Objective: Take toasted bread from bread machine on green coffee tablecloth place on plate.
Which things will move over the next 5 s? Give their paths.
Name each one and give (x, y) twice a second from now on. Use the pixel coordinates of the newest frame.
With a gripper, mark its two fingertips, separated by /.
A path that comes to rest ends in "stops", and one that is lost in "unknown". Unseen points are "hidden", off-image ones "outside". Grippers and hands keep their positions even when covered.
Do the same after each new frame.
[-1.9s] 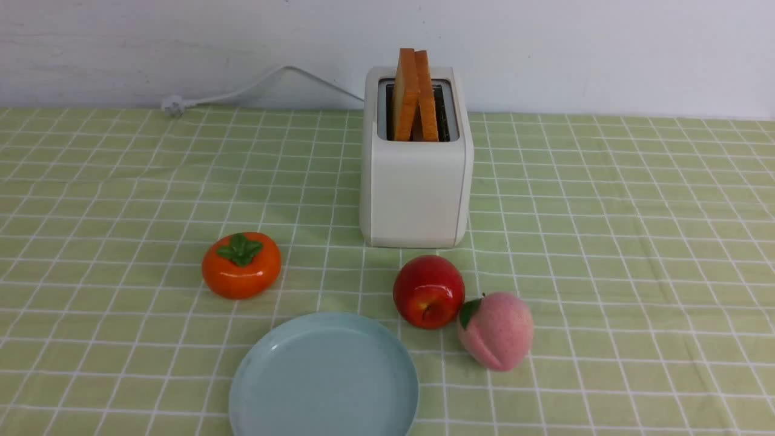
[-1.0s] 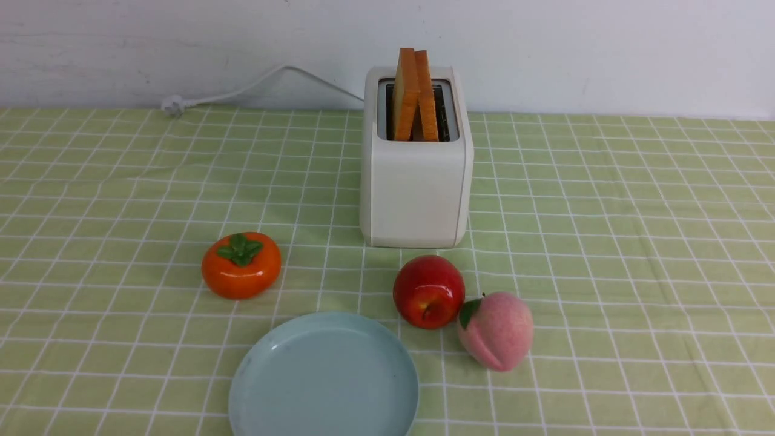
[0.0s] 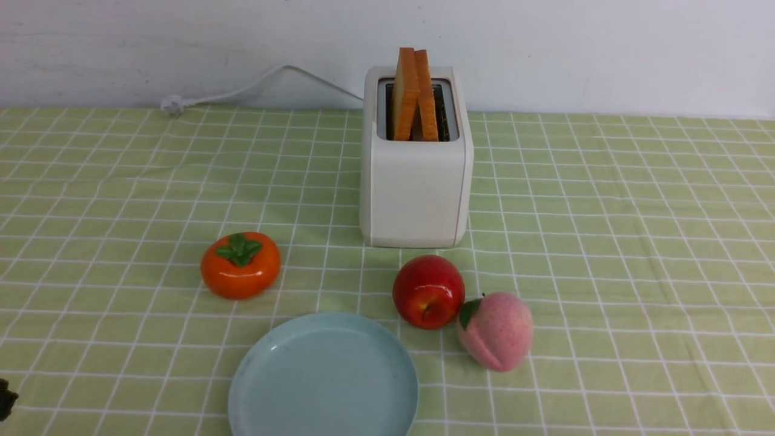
toast slice: (406, 101) (406, 101) (406, 101) (406, 101) (406, 101) (406, 101) (403, 98) (406, 98) (411, 98) (406, 88) (410, 63)
robot's left gripper: outside (31, 273)/(31, 273) (199, 139)/(199, 139) (391, 169)/(393, 169) (376, 119)/(410, 121) (400, 113)/(432, 121) (373, 101)/(402, 106) (391, 113)/(419, 119) (403, 107)/(430, 113) (394, 95)/(408, 99) (389, 4)/(400, 6)

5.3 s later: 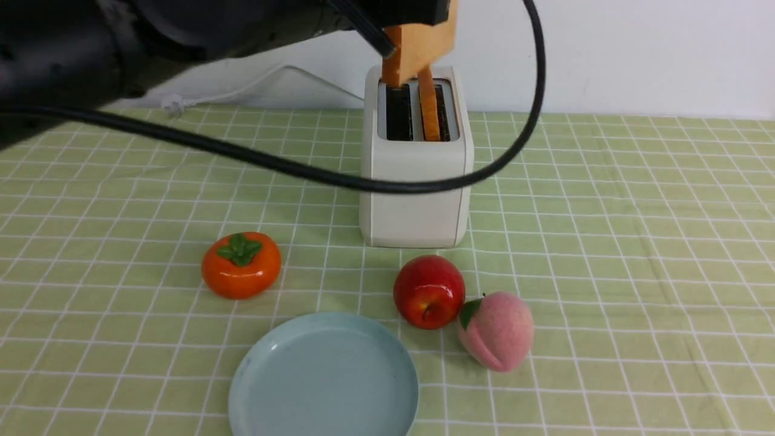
toast slice: (419, 35) (370, 188) (321, 340) (326, 366) (326, 389) (306, 400) stops
toast slice: (427, 99) (427, 99) (427, 99) (427, 99) (427, 99) (427, 99) (427, 99) (427, 99) (429, 98) (438, 72) (435, 79)
robot's left gripper: outside (353, 266)/(364, 271) (304, 296)/(314, 296) (324, 344)/(333, 343) (281, 349)/(325, 351) (165, 270)/(213, 276) (109, 295)/(109, 295) (66, 363)/(66, 363) stops
robot's right gripper: outside outside outside outside outside outside (651, 292)/(653, 292) (446, 127)/(460, 123) (409, 100)/(446, 87) (427, 95)/(436, 91) outside

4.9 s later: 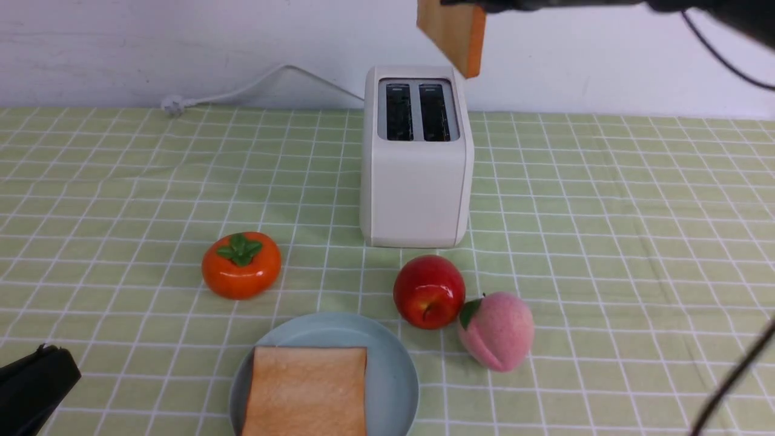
toast slice: (452, 23) (368, 301) (295, 374) (287, 376) (303, 388) stops
robot's left gripper: (65, 362)/(65, 362) (75, 375)/(75, 375) (73, 372)/(73, 372) (73, 372)/(73, 372) (61, 360)/(61, 360) (48, 405)/(49, 405) (60, 420)/(61, 420) stops
robot's right gripper: outside (420, 242)/(429, 239) (303, 349)/(313, 349) (335, 314)/(365, 309) (605, 262)/(610, 260) outside outside outside outside stops

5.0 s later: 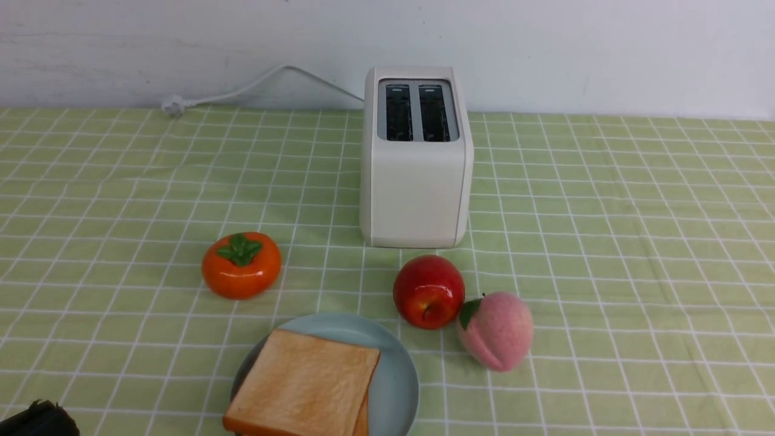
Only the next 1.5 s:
robot's left gripper: (60, 418)/(65, 422) (5, 424)/(5, 424) outside outside

